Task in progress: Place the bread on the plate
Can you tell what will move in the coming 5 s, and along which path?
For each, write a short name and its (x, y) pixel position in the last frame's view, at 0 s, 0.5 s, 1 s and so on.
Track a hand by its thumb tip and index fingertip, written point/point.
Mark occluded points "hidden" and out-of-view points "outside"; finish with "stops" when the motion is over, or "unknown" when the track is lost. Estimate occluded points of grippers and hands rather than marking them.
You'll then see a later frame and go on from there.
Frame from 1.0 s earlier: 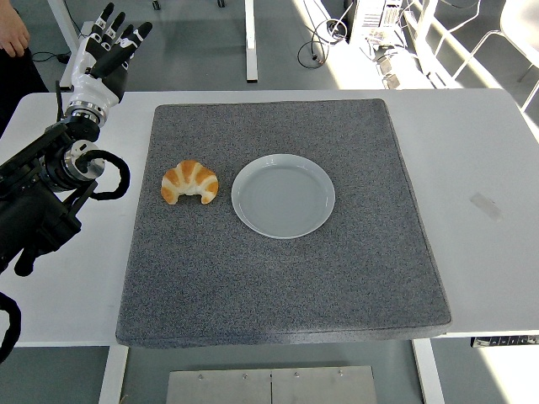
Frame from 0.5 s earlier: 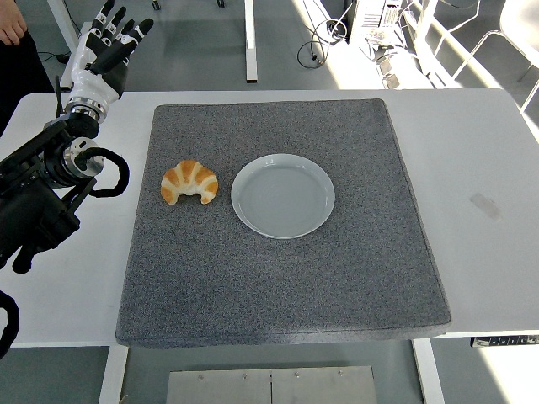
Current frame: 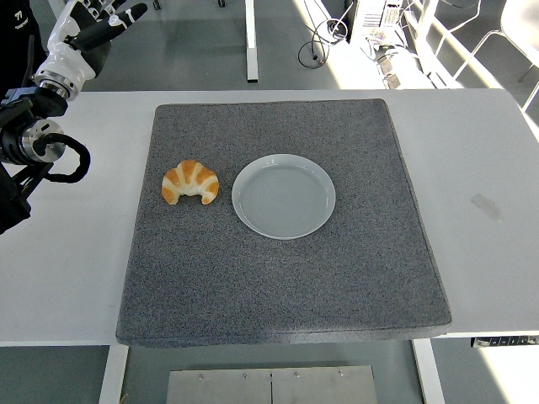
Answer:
golden croissant: (190, 181) (190, 181) (190, 181) (190, 181) (190, 181) (190, 181) (190, 181) (189, 181) (188, 181) (190, 159) (213, 126)
white and black robot hand: (146, 7)/(107, 0) (176, 67)/(158, 8) (192, 129)/(196, 58) (179, 168)/(198, 101) (173, 187)/(199, 124) (183, 192)/(210, 132) (177, 196)/(207, 144) (186, 197)/(210, 160) (188, 190)/(206, 167) (191, 165)/(209, 145) (213, 131)/(231, 109)

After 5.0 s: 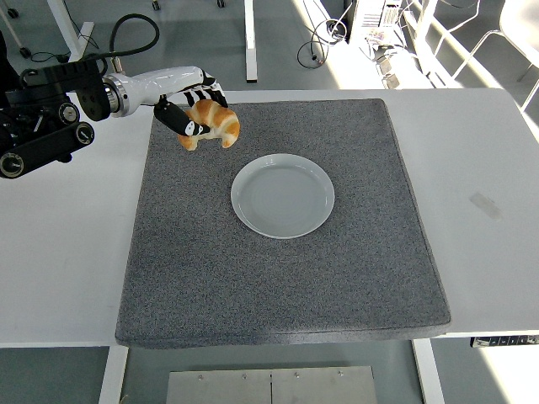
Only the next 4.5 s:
golden croissant: (209, 124) (254, 146) (269, 172) (267, 189) (272, 194) (277, 193) stops
white and black robot hand: (210, 130)/(227, 107) (254, 152)/(274, 130) (269, 178)/(289, 158) (267, 195)/(286, 176) (273, 200)/(293, 175) (275, 194)/(301, 145) (266, 140)/(274, 81) (210, 65)/(190, 18) (141, 13)/(101, 1) (121, 21)/(80, 4)

